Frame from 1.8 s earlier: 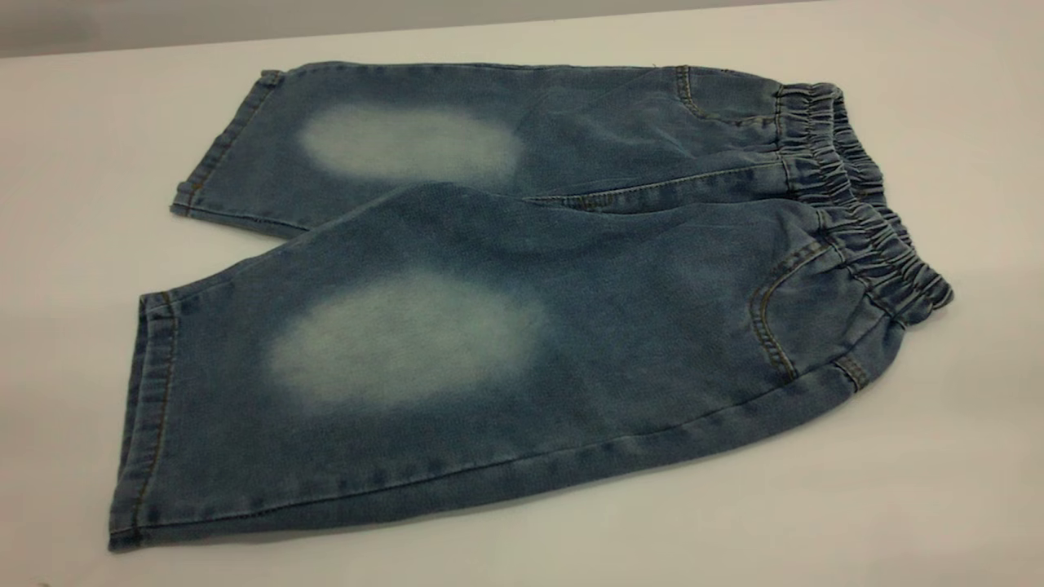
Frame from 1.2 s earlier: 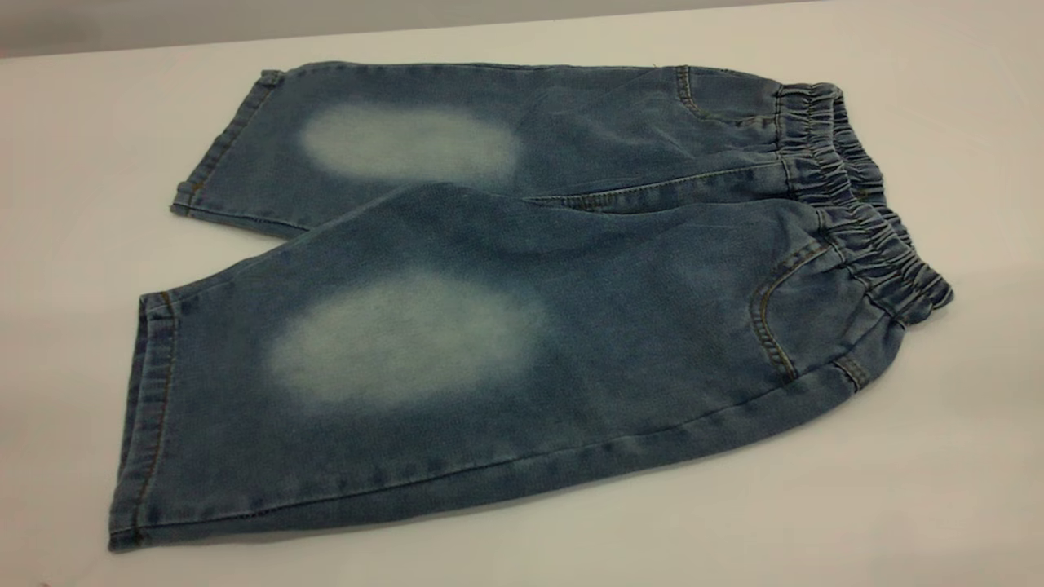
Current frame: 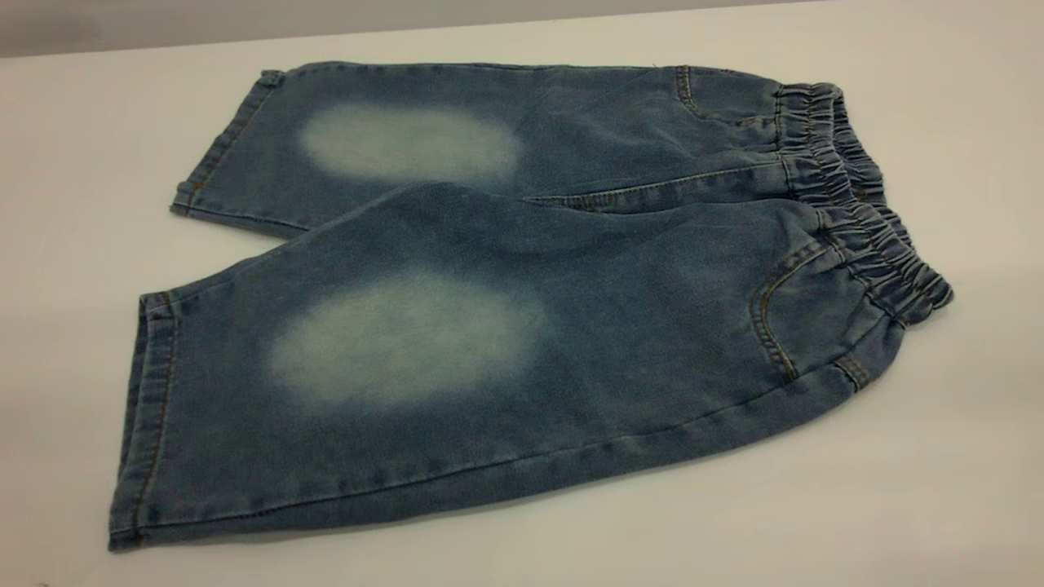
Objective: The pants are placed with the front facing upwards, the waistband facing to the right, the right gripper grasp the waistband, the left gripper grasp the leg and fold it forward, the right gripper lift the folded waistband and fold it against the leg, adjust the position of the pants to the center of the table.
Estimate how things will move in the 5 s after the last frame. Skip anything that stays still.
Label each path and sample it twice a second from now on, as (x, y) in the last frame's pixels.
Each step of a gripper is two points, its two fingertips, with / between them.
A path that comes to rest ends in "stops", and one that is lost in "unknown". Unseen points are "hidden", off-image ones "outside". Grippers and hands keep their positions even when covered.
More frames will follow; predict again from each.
robot's left gripper: outside outside outside (101, 119)/(132, 145) (178, 216)/(203, 246) (212, 230)/(234, 263) stops
robot's right gripper: outside outside outside (1040, 146)/outside (932, 279)/(986, 289) (925, 198)/(967, 221) (965, 237)/(1000, 269) (941, 269)/(974, 303) (918, 275)/(947, 310) (895, 287)/(920, 322) (883, 280)/(905, 316)

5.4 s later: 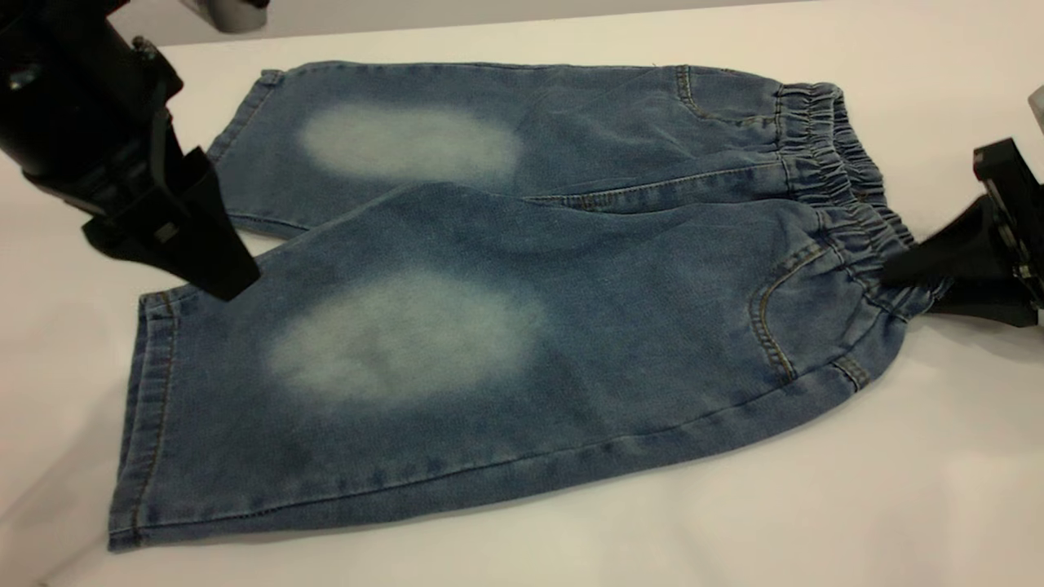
blue denim pants: (498, 290) (498, 290) (498, 290) (498, 290) (498, 290) (496, 291) (493, 293) (495, 297) (525, 297) (537, 236) (551, 163)
robot's left gripper: (211, 240)/(233, 272) (137, 324)/(147, 366) (109, 430)/(112, 485) (124, 492)/(125, 546) (133, 506)/(133, 560) (137, 514)/(137, 548) (126, 525)/(126, 535) (115, 408)/(115, 418) (72, 356)/(72, 367) (101, 92)/(106, 103) outside
robot's right gripper: (886, 309)/(894, 322) (888, 310)/(890, 313) (885, 296)/(887, 299) (884, 291)/(886, 295) (883, 291)/(886, 295) (881, 287)/(883, 291) (864, 253)/(866, 257) (869, 275)/(871, 280) (909, 312)/(911, 318) (922, 238)/(924, 244) (939, 152)/(942, 157)

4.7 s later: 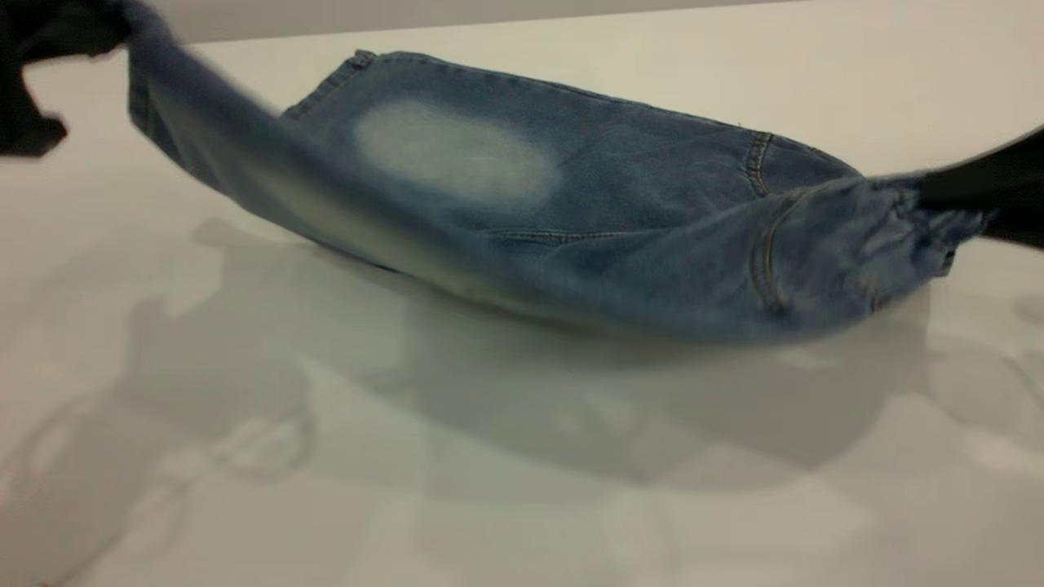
blue denim pants: (538, 204) (559, 142) (581, 148) (577, 161) (582, 172) (584, 174) (583, 176) (584, 176) (582, 176) (571, 174) (568, 161)
robot's left gripper: (99, 4)/(105, 14) outside outside (304, 17)/(308, 24) outside/(318, 11) (296, 8)/(327, 49) (296, 10)/(329, 50) (296, 10)/(328, 49) (297, 11)/(328, 50) (299, 82)/(326, 119) (317, 143)/(339, 175)
robot's right gripper: (923, 198)/(925, 204) (949, 148)/(951, 153) (948, 129)/(957, 145) (929, 89)/(957, 154) (922, 98)/(949, 167) (924, 176)/(960, 241) (888, 224)/(915, 291) (887, 240)/(916, 306) (892, 203)/(922, 262) (891, 198)/(896, 211) (886, 32)/(886, 41)

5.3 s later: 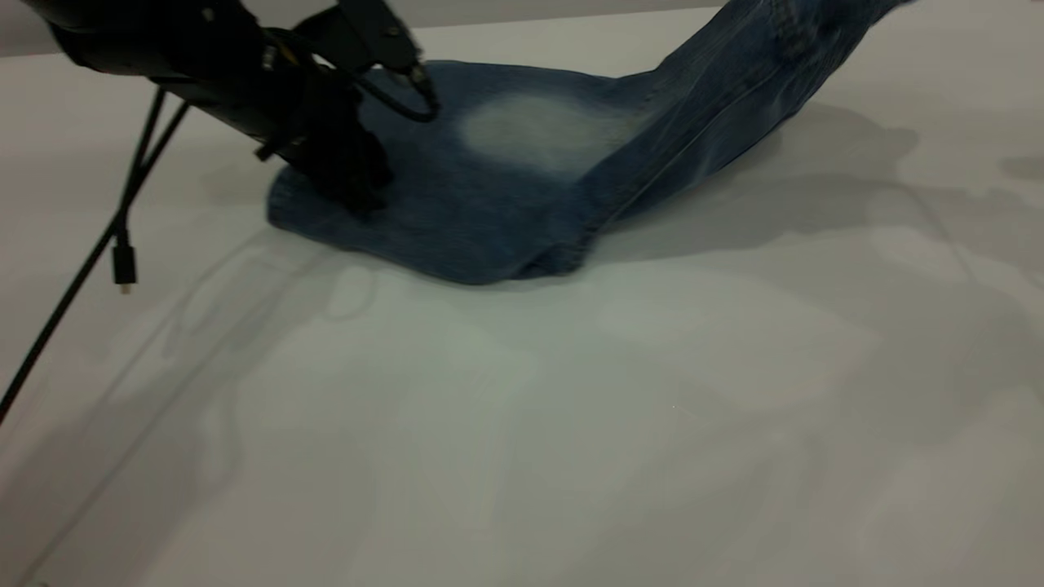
blue denim pants: (568, 150) (612, 171) (635, 199) (628, 201) (617, 204) (607, 207) (600, 211) (588, 212) (584, 212) (567, 238) (544, 271)
robot's left gripper: (369, 156)/(390, 188) (480, 193)/(500, 228) (505, 139)/(529, 175) outside outside outside outside outside outside outside outside
robot's right gripper: outside outside outside outside outside (499, 84)/(506, 88) (486, 128)/(512, 144) (442, 81)/(487, 117) (393, 53)/(450, 85) (558, 176)/(616, 184) (548, 248)/(607, 247)

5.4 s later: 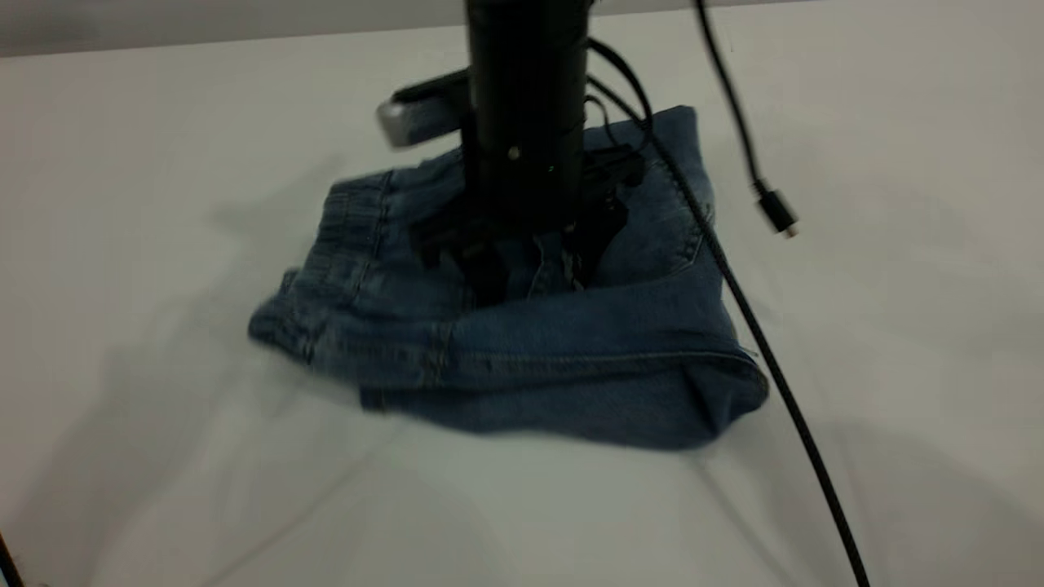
robot's right gripper: (519, 337)/(574, 308) (487, 287)/(538, 252) outside outside stops

